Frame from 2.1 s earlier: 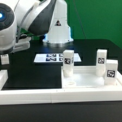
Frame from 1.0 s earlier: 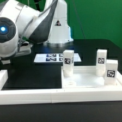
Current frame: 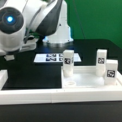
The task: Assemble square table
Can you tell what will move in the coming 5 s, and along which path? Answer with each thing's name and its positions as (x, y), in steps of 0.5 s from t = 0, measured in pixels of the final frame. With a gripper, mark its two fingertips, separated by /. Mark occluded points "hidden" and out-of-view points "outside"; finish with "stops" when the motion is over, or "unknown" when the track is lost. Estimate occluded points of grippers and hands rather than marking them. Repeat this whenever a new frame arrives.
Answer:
white table leg: (9, 55) (14, 49) (30, 42) (50, 37) (54, 38) (69, 39) (69, 42) (67, 46) (67, 49) (69, 51) (69, 59)
gripper: (4, 56)/(12, 54) (13, 44)/(20, 43) (26, 43)/(34, 42) (46, 33)/(56, 32) (44, 35)/(54, 36) (71, 34)/(81, 35) (46, 34)/(56, 36) (39, 39)/(49, 39) (67, 44)/(77, 43) (59, 46)/(69, 45) (62, 53)/(73, 52)

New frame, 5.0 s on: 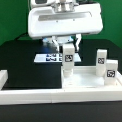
white table leg: (69, 59) (70, 64) (70, 68) (71, 70) (71, 71) stops
gripper: (62, 53)/(73, 52) (63, 58)/(74, 57) (64, 63)/(75, 62) (65, 65)/(76, 64) (59, 66)/(82, 64) (58, 66)/(82, 64) (58, 66)/(82, 64) (59, 67)/(82, 64) (63, 66)/(86, 62) (59, 69)/(83, 66) (62, 69)/(80, 68)

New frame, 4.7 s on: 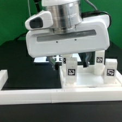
white table leg: (71, 71) (71, 71) (72, 71) (73, 72) stops
white square tabletop: (89, 78) (90, 78) (91, 78) stops
gripper: (59, 70)/(83, 67) (66, 69)/(76, 69) (67, 67)/(75, 69) (73, 67)/(75, 70) (72, 67)/(78, 71) (68, 66)/(88, 69) (62, 70)/(86, 67) (68, 69)/(79, 68) (68, 68)/(78, 69) (73, 67)/(76, 70) (78, 67)/(79, 70)

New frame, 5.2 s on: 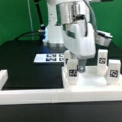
gripper: (75, 66)/(81, 71) (70, 67)/(87, 70) (60, 68)/(84, 68) (67, 68)/(79, 68) (68, 67)/(76, 69) (71, 67)/(72, 69) (77, 67)/(76, 70) (65, 68)/(79, 71) (64, 69)/(87, 69) (70, 69)/(80, 69) (76, 68)/(80, 70)

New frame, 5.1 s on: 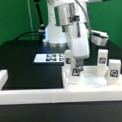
white table leg: (75, 72) (73, 74) (73, 74) (73, 74) (74, 74) (75, 74) (73, 74) stops
gripper: (78, 68)/(80, 70) (78, 68)/(79, 71) (71, 68)/(85, 71) (67, 70)/(88, 71) (71, 70)/(80, 71) (77, 70)/(78, 73) (76, 69)/(79, 74) (68, 70)/(84, 73) (62, 70)/(86, 69) (66, 70)/(80, 70) (68, 70)/(76, 71)

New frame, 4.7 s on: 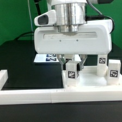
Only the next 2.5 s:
gripper: (67, 70)/(78, 71) (69, 69)/(75, 71) (74, 68)/(73, 71) (73, 68)/(70, 72) (74, 67)/(69, 73) (83, 44)/(78, 48)

